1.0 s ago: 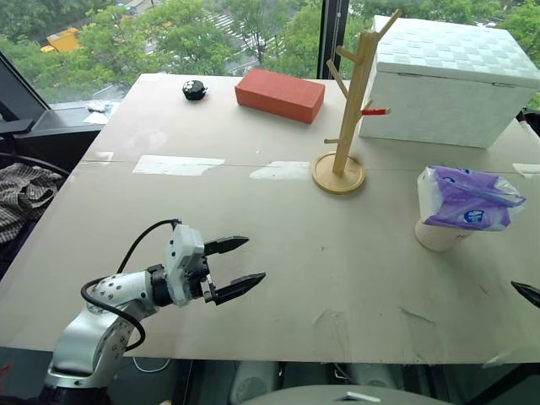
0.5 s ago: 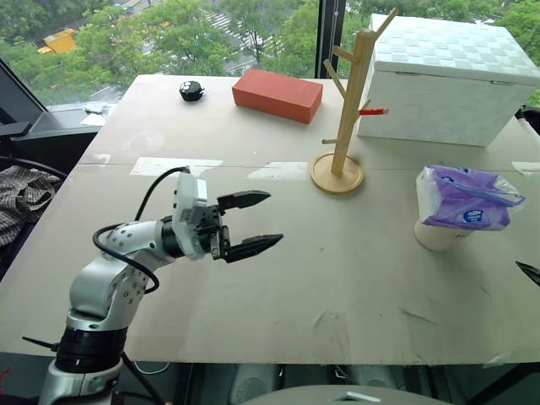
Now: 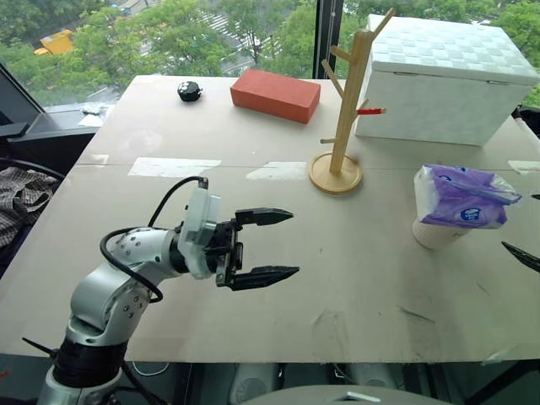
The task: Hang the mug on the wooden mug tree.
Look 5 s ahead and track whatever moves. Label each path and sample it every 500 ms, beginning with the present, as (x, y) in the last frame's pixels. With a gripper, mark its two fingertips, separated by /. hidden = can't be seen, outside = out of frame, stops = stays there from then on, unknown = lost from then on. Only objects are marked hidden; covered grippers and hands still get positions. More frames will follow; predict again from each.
purple tissue pack: (467, 198) (467, 198) (462, 192) (523, 192) (511, 227) stops
pale pink mug: (446, 219) (446, 219) (446, 219) (446, 219) (446, 219) (446, 219) (445, 218) (425, 216) (413, 216) (404, 215) (398, 214)
left gripper: (294, 215)/(300, 268) (284, 224)/(293, 276) (287, 230)/(297, 283) (289, 219)/(299, 271) (298, 220)/(306, 273) (298, 218)/(307, 271) (298, 215)/(307, 267) (292, 216)/(303, 267) stops
right gripper: (501, 241)/(531, 196) (472, 224)/(491, 181) (478, 215)/(483, 206) outside outside outside (464, 222)/(489, 198) (442, 220)/(456, 193) (428, 222)/(435, 199) (417, 231)/(421, 220) (410, 230)/(413, 226)

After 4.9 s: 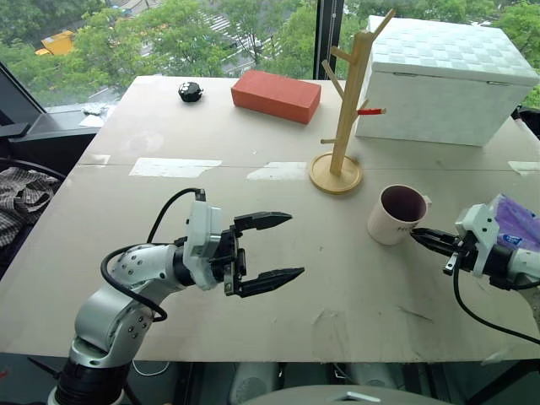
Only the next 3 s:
pale pink mug: (397, 214) (400, 212) (403, 209) (397, 179) (391, 132) (364, 136) (354, 142)
left gripper: (292, 217)/(305, 269) (284, 216)/(298, 265) (276, 215)/(292, 261) (256, 210)/(278, 251) (231, 211)/(257, 248) (214, 206)/(244, 241) (206, 202)/(239, 236)
right gripper: (409, 234)/(412, 230) (413, 217)/(416, 212) (418, 200)/(420, 195) (413, 156)/(415, 151) (409, 104)/(411, 99) (380, 121)/(386, 100) (369, 130)/(386, 100)

